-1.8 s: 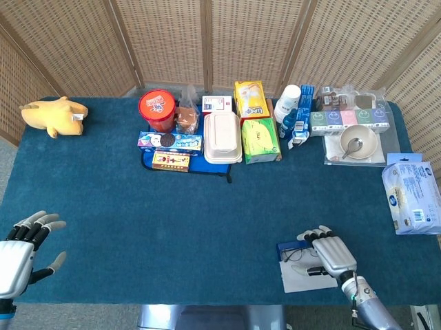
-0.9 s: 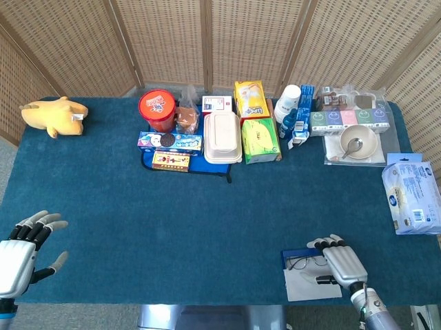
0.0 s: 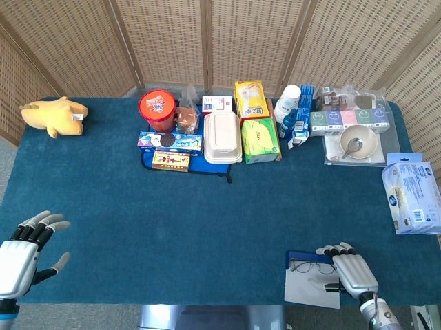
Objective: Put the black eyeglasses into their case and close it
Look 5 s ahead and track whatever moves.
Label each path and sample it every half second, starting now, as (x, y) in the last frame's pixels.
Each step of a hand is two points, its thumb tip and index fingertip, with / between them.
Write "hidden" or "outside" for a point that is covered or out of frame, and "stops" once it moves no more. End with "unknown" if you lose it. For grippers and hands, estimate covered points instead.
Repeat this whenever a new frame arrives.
left robot hand: (68, 254)/(69, 224) (66, 255)/(66, 225) (63, 256)/(63, 226) (63, 256)/(63, 226) (63, 255)/(63, 225) (65, 253)/(63, 223) (59, 245)/(57, 213) (60, 242)/(57, 209) (59, 242)/(56, 209) (58, 241)/(55, 207) (56, 244)/(53, 210)
right robot hand: (309, 280)/(317, 252) (307, 280)/(314, 252) (300, 282)/(306, 253) (302, 283)/(306, 253) (313, 277)/(315, 243) (332, 272)/(333, 231) (338, 288)/(343, 244) (346, 297)/(350, 256) (351, 306)/(356, 267) (351, 312)/(356, 274) (349, 317)/(354, 278)

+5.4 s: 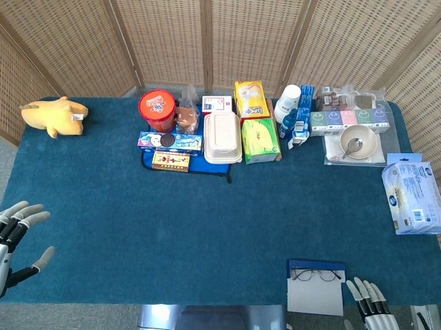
blue glasses case: (316, 287) (316, 287) (315, 287) (314, 284) (314, 280) (314, 279) (314, 278) (314, 277) (314, 276) (313, 274) (312, 269)
black eyeglasses: (316, 274) (316, 274) (316, 274) (315, 272) (314, 270) (314, 270) (314, 270) (314, 270) (314, 270) (313, 268) (311, 265)
left robot hand: (53, 248)/(49, 214) (49, 250)/(44, 216) (47, 252)/(42, 218) (46, 253)/(40, 219) (44, 253)/(38, 219) (41, 252)/(35, 218) (39, 251)/(33, 217) stops
right robot hand: (345, 320)/(348, 282) (336, 320)/(336, 281) (333, 317)/(333, 278) (333, 314)/(334, 274) (334, 309)/(337, 269) (332, 305)/(335, 267) (330, 303)/(333, 268) (328, 301)/(332, 268) (328, 299)/(332, 267) (326, 295)/(331, 264) (325, 289)/(331, 258)

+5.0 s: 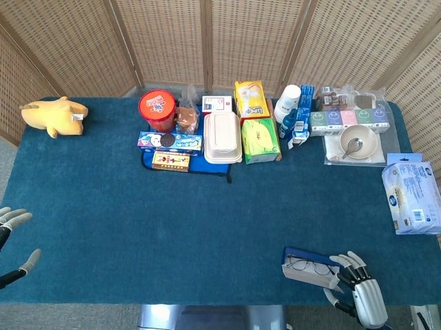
blue glasses case: (312, 269) (312, 261) (311, 259) (311, 258) (312, 255) stops
left robot hand: (39, 250)/(31, 215) (39, 251)/(30, 216) (38, 250)/(29, 215) (36, 250)/(26, 215) (33, 251)/(24, 216) (32, 251)/(23, 216) (33, 250)/(24, 214) (33, 249)/(23, 214) (30, 250)/(20, 214) stops
right robot hand: (325, 289)/(331, 258) (325, 274)/(329, 264) (325, 266)/(326, 254) (323, 260)/(323, 246) (324, 256)/(323, 241) (323, 255)/(321, 235) (320, 263)/(318, 234) (318, 271)/(316, 234) (316, 270)/(314, 232) (315, 267)/(310, 240) (313, 266)/(307, 241)

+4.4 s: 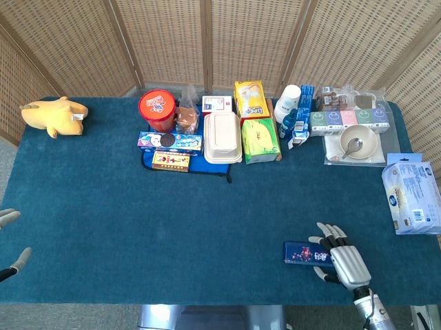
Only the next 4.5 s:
blue glasses case: (313, 254) (312, 253) (310, 252) (305, 246) (291, 226) (279, 219) stops
left robot hand: (30, 250)/(19, 214) (28, 250)/(18, 214) (27, 250)/(17, 214) (27, 250)/(17, 214) (31, 248)/(21, 212) (31, 247)/(21, 211) (34, 247)/(25, 211) (36, 253)/(31, 218) (41, 259)/(39, 226) (46, 259)/(44, 225)
right robot hand: (315, 267)/(310, 240) (313, 266)/(308, 241) (311, 264)/(305, 242) (305, 258)/(300, 234) (293, 238)/(288, 215) (282, 230)/(277, 208) (283, 229)/(278, 192) (320, 233)/(320, 194) (353, 247)/(358, 212) (365, 253)/(373, 218)

